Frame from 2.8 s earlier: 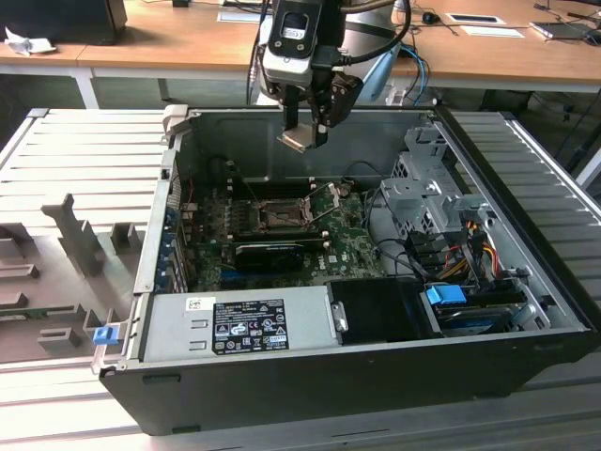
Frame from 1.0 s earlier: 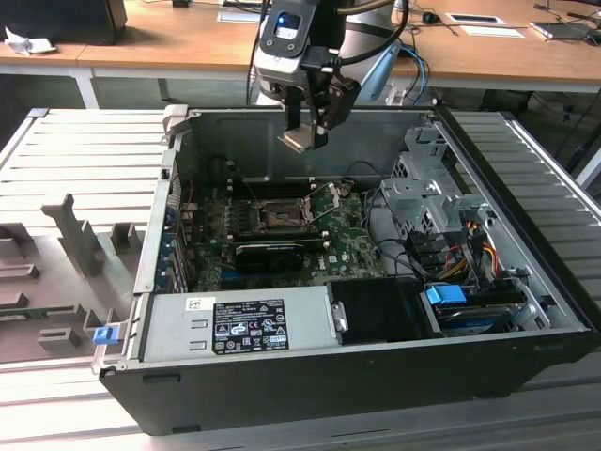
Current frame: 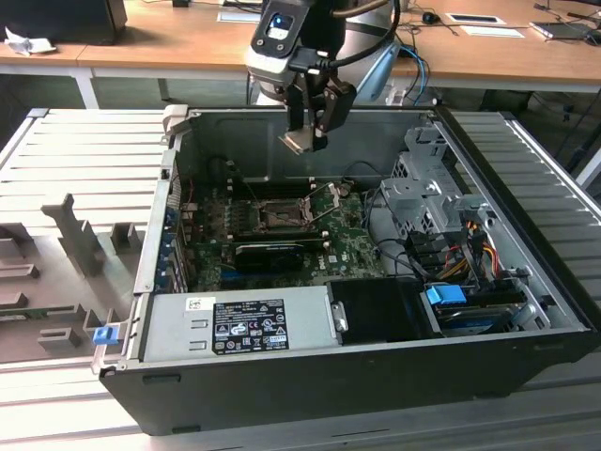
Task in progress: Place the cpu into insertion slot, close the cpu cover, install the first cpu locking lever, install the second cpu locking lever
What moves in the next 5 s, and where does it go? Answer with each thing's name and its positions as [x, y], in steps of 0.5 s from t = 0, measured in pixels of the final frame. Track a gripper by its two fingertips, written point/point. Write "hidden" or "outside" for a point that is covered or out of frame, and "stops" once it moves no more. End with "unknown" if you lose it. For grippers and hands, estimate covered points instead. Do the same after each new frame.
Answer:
silver CPU chip: [301, 139] [301, 140] [302, 141] [302, 144] [302, 147] [303, 149] [304, 151] stops
gripper: [317, 156]/[297, 138] [316, 158]/[299, 139] [316, 159]/[301, 140] [315, 162]/[300, 142] [315, 165]/[300, 145] [314, 167]/[303, 147] [313, 169]/[304, 149] stops

